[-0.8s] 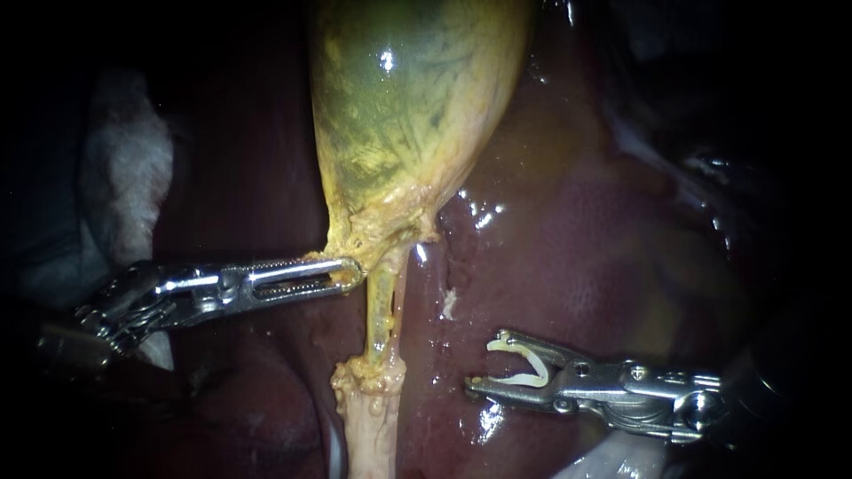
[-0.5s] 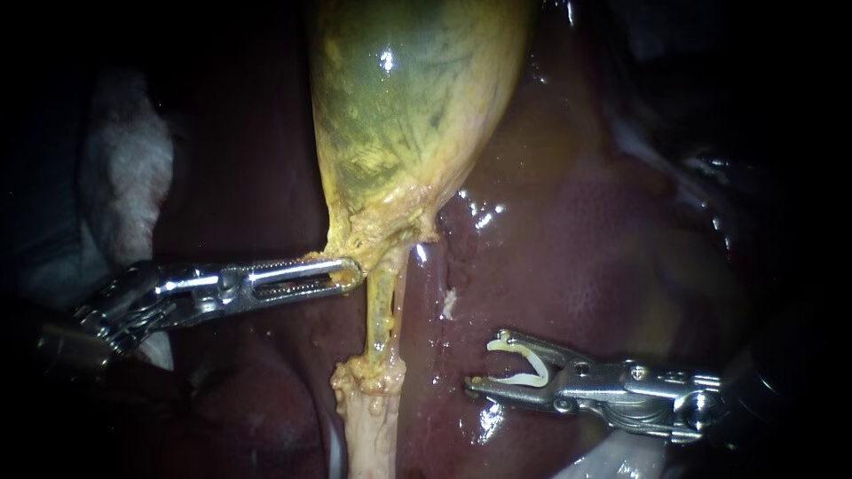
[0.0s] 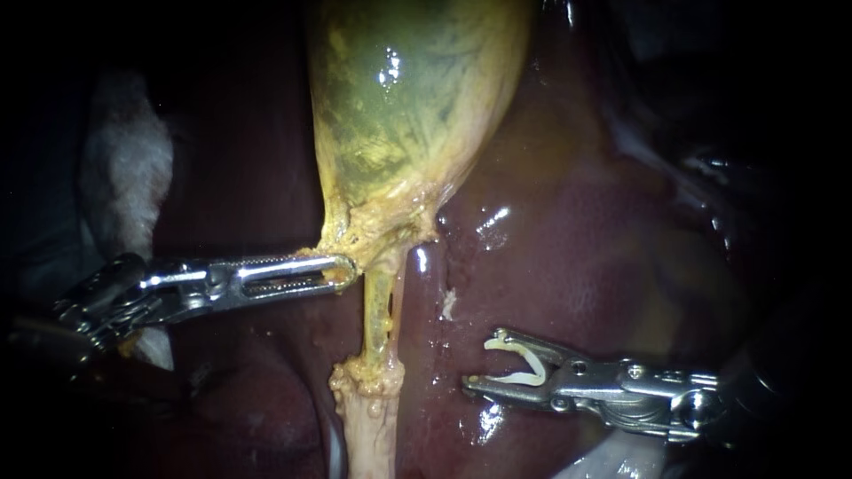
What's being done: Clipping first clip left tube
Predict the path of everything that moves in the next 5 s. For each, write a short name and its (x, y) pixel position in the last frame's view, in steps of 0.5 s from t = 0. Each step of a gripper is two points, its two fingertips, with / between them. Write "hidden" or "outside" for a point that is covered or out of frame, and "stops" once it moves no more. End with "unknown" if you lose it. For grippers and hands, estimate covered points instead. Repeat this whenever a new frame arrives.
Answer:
white surgical clip: (515, 362) (502, 363) (491, 362) (454, 354) (385, 343) (369, 345) (382, 335) (381, 335) (365, 346) stops
gallbladder with attached tubes: (407, 144) (399, 141) (387, 141) (386, 141) (387, 141) (389, 141) (390, 142) stops
left gripper: (355, 271)/(350, 262) (334, 266)/(329, 257) (311, 267)/(306, 258) (309, 266)/(304, 257) (310, 266)/(305, 257) (313, 269)/(307, 259) (314, 270)/(309, 261) (317, 271)/(311, 262) stops
right gripper: (462, 383)/(494, 333) (446, 385)/(478, 334) (434, 383)/(469, 331) (394, 373)/(434, 322) (325, 362)/(366, 310) (313, 363)/(351, 314) (330, 354)/(369, 305) (330, 354)/(367, 306) (317, 362)/(347, 321) (328, 352)/(346, 326) (337, 343)/(345, 330)

